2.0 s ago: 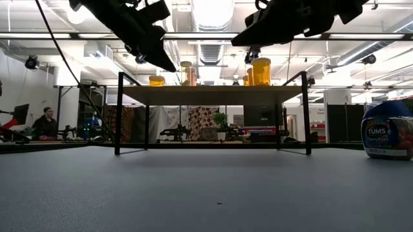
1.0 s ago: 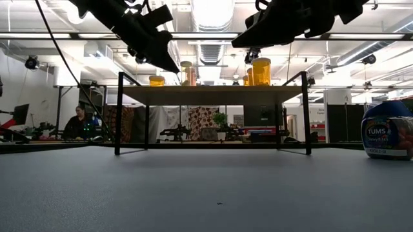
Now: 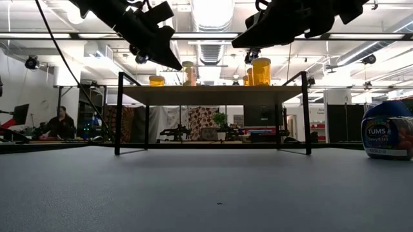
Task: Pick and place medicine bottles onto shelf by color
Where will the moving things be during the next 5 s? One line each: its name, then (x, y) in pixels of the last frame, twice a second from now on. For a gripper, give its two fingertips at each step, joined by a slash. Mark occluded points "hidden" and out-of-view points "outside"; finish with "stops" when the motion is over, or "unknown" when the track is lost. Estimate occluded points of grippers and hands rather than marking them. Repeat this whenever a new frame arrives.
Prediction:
robot's left gripper: (177, 67)/(177, 67) (178, 66)/(178, 66) (175, 74)/(175, 74) (178, 71)/(178, 71) (178, 71)/(178, 71) (179, 69)/(180, 69) (178, 42)/(178, 41) outside outside (152, 6)/(152, 6) outside
robot's right gripper: (233, 44)/(233, 44) (234, 46)/(234, 46) (235, 47)/(235, 47) (235, 47)/(235, 47) (235, 47)/(235, 47) (235, 47)/(235, 47) (235, 47)/(235, 47) (242, 40)/(242, 40) (294, 28)/(294, 28) (370, 69)/(370, 69) (388, 100)/(399, 96)

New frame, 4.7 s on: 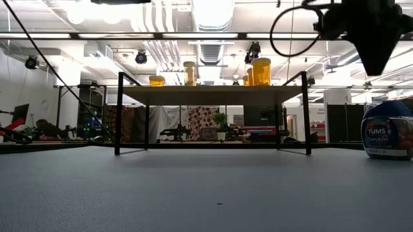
blue TUMS bottle: (389, 130) (390, 130) (391, 130) (393, 130) (390, 116) (349, 62) (273, 17) (236, 19) (231, 39) (226, 58) (224, 66)
robot's left gripper: outside outside outside (140, 1)/(140, 1) (140, 3)/(140, 3) (140, 5)/(140, 5) (139, 10)/(139, 10) (134, 13)/(134, 13) stops
robot's right gripper: (374, 75)/(377, 75) (388, 106)/(404, 100) (375, 102)/(395, 97) (382, 125)/(403, 118) (386, 120)/(396, 117) (349, 40)/(350, 52) outside/(265, 6) (220, 16)/(217, 25) (216, 40)/(215, 45) (221, 53)/(219, 58) (221, 61)/(219, 66)

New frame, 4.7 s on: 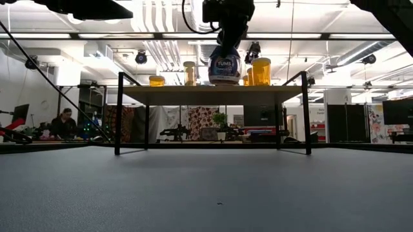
robot's right gripper: (221, 57)/(220, 62) (218, 60)/(216, 65) (217, 60)/(216, 66) (217, 60)/(217, 66) (216, 60)/(217, 66) (217, 40)/(220, 49) outside/(229, 2) outside/(283, 10) outside outside outside

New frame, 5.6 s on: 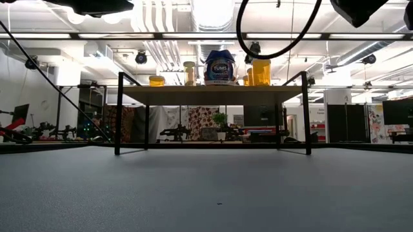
amber pill bottle with white cap: hidden hidden hidden (240, 101) (156, 73) (140, 78) (143, 84) (140, 80) (132, 64) (137, 48) (146, 29)
robot's left gripper: (132, 7)/(132, 7) (132, 7)/(132, 7) (132, 7)/(132, 7) (132, 6)/(131, 6) (122, 57)/(122, 57) (130, 58)/(130, 58) (122, 73)/(115, 61) (132, 83)/(117, 65) (132, 90)/(116, 72) (129, 90)/(120, 82) (152, 57)/(146, 54)
robot's right gripper: outside outside outside (293, 91)/(288, 98) (146, 50)/(151, 52) (151, 68)/(154, 70) (153, 73)/(155, 73) (152, 70)/(155, 73) (139, 48)/(142, 52) (139, 48)/(142, 52) (161, 0)/(161, 9)

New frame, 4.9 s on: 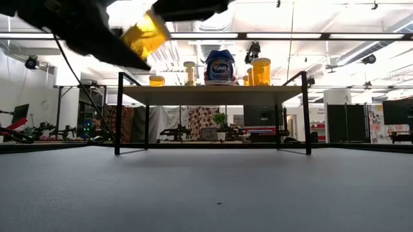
amber pill bottle with white cap: (144, 36) (152, 2) (154, 1) hidden (161, 1) (186, 33) (182, 117) (178, 138) stops
robot's left gripper: (145, 70)/(138, 66) (167, 17)/(165, 14) (168, 15)/(167, 12) (169, 12)/(169, 8) (170, 12)/(169, 6) (154, 32)/(148, 29) (148, 28)/(142, 24) stops
robot's right gripper: (154, 13)/(155, 21) outside outside outside outside (190, 17)/(189, 26) (179, 110)/(187, 115) (177, 132)/(187, 134) (194, 101)/(199, 106) (173, 108)/(173, 108) (175, 124)/(175, 124)

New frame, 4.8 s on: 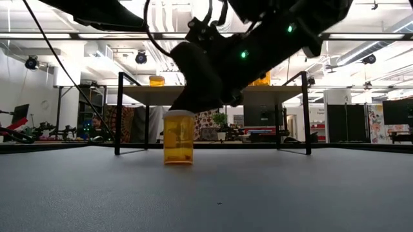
amber pill bottle with white cap: (178, 137) (177, 138) (176, 139) (177, 139) (177, 139) (177, 139) (177, 139) (177, 139) (168, 114) (151, 49) (152, 61)
robot's left gripper: (146, 27)/(140, 23) (146, 27)/(140, 23) (146, 27)/(140, 23) (148, 38)/(143, 28) (188, 56)/(188, 48) (177, 105)/(175, 100) (178, 110)/(174, 107) (184, 124)/(180, 125) (184, 118)/(182, 117) (157, 48)/(153, 44) (154, 54)/(157, 52)
robot's right gripper: (174, 119)/(174, 119) (175, 112)/(175, 112) (171, 116)/(171, 116) (204, 76)/(204, 76) (246, 50)/(246, 50) (252, 47)/(252, 47) stops

